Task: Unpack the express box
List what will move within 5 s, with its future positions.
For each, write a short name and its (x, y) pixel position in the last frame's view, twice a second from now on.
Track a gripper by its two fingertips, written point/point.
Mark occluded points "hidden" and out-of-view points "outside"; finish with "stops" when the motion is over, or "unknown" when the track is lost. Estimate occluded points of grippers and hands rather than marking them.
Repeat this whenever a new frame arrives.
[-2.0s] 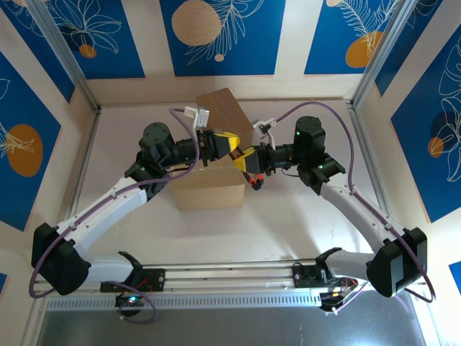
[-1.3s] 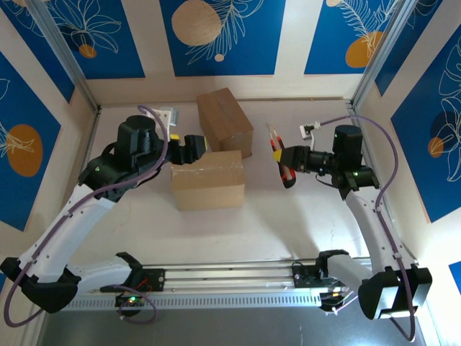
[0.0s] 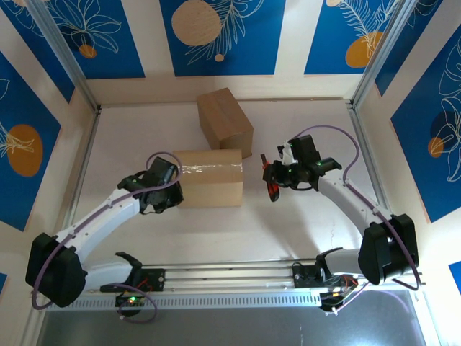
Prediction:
light brown taped cardboard box: (207, 178) (209, 173) (212, 170) stops
red and black utility knife: (270, 180) (272, 180) (279, 178) (281, 179) (281, 179) (280, 179) (278, 179) (278, 179) (277, 179) (270, 179) (263, 181)
robot's left gripper: (177, 199)/(177, 199) (175, 183)/(175, 183) (161, 179)/(177, 174) (163, 154)/(189, 147) (167, 145)/(192, 138) (171, 150)/(195, 143) (172, 154)/(195, 145) (174, 155)/(195, 145) (174, 159)/(194, 149) stops
robot's right gripper: (263, 177)/(267, 178) (259, 180)/(263, 181) (270, 176)/(273, 177) (275, 175)/(278, 177) (274, 176)/(277, 177) (274, 175)/(277, 177) (272, 176)/(275, 178) (270, 176)/(273, 178) (270, 175)/(273, 177) (261, 175)/(264, 177) (255, 178)/(258, 180)

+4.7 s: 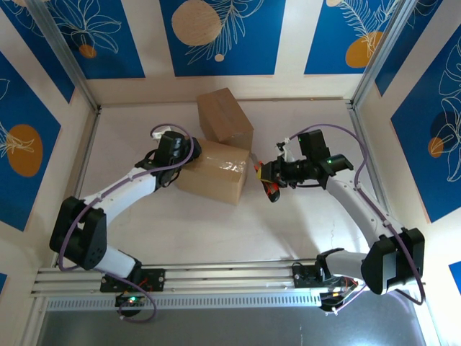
red and black utility knife: (266, 180) (263, 181) (262, 183) (262, 183) (263, 184) (262, 186) (261, 187) (259, 188) (259, 190) (258, 191) (255, 195)
robot's right gripper: (258, 177)/(260, 179) (254, 180)/(256, 181) (254, 182)/(257, 183) (254, 181)/(257, 183) (255, 182)/(258, 183) (254, 183)/(257, 185) (252, 185)/(256, 186) (251, 186)/(254, 188) (251, 188)/(254, 190) (250, 188)/(252, 190) (246, 194)/(249, 195)

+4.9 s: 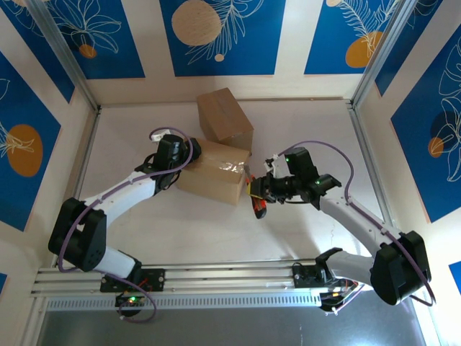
light brown taped cardboard box: (212, 169) (212, 170) (212, 170) (210, 176) (212, 176) (206, 182) (206, 197) (210, 205) (202, 203) (203, 199) (203, 198)
red and black utility knife: (255, 194) (254, 201) (261, 201) (277, 182) (262, 180) (249, 163) (266, 168) (259, 199) (223, 177) (224, 164) (266, 195)
robot's left gripper: (175, 161)/(195, 150) (175, 160)/(195, 150) (175, 160)/(196, 149) (161, 148)/(185, 142) (169, 136)/(188, 134) (166, 156)/(185, 154) (153, 186)/(174, 180) (160, 197)/(181, 192) (155, 215)/(175, 208) (154, 217)/(176, 209) (134, 181)/(161, 174)
robot's right gripper: (246, 193)/(249, 194) (245, 199)/(247, 200) (247, 202)/(250, 203) (271, 180)/(275, 182) (258, 179)/(263, 181) (245, 163)/(249, 164) (260, 168)/(264, 169) (256, 197)/(261, 197) (220, 176)/(224, 176) (216, 161)/(221, 160) (270, 183)/(275, 182)

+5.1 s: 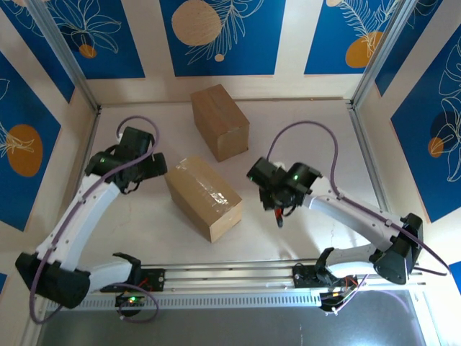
light brown taped cardboard box: (203, 198) (205, 194) (206, 190) (207, 182) (207, 174) (207, 174) (207, 174) (208, 174) (209, 173) stops
red and black utility knife: (276, 204) (266, 198) (257, 192) (256, 188) (256, 188) (262, 185) (271, 185) (281, 186) (281, 185) (274, 184) (268, 183)
robot's left gripper: (131, 172)/(158, 165) (140, 170)/(164, 165) (146, 177)/(168, 170) (155, 164)/(176, 157) (151, 147)/(175, 140) (138, 145)/(163, 135) (146, 150)/(170, 138) (163, 152)/(186, 141) (172, 153)/(195, 143) (173, 151)/(196, 141) (177, 148)/(199, 138)
robot's right gripper: (272, 199)/(277, 198) (251, 216)/(256, 216) (252, 193)/(256, 193) (254, 186)/(258, 186) (252, 186)/(256, 187) (260, 180)/(265, 181) (281, 177)/(286, 179) (280, 181)/(285, 183) (280, 182)/(284, 184) (274, 184)/(278, 186) (263, 184)/(267, 185)

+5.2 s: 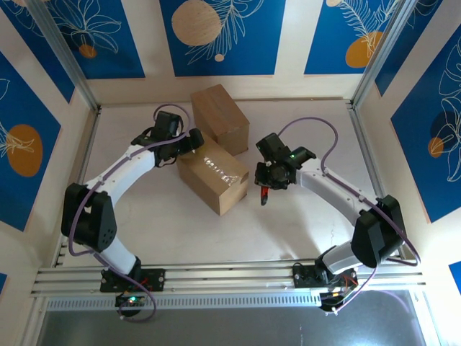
red and black utility knife: (265, 183) (259, 180) (257, 177) (256, 175) (254, 180) (255, 179) (259, 179) (259, 198) (257, 205) stops
robot's right gripper: (261, 181)/(265, 182) (253, 173)/(257, 174) (251, 184)/(256, 185) (251, 177)/(256, 178) (250, 179)/(255, 180) (250, 179)/(255, 180) (255, 176)/(259, 177) (256, 196)/(259, 197) (247, 203)/(249, 204) stops

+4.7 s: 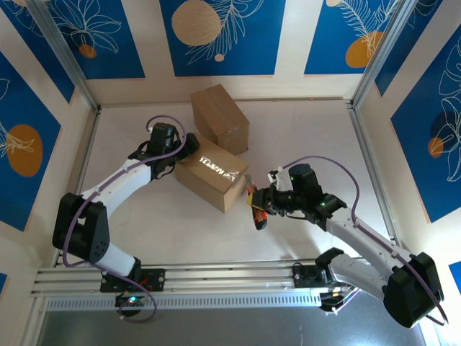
red and black utility knife: (256, 204) (255, 203) (253, 201) (251, 200) (250, 201) (249, 202) (247, 204) (246, 205) (243, 208) (240, 212) (237, 215)
robot's right gripper: (248, 201)/(250, 203) (245, 200)/(248, 202) (246, 199)/(248, 200) (242, 198)/(244, 200) (241, 198)/(243, 200) (240, 200)/(242, 201) (238, 201)/(240, 202) (237, 203)/(239, 205) (236, 205)/(237, 207) (231, 211)/(233, 213) (228, 214)/(230, 216)

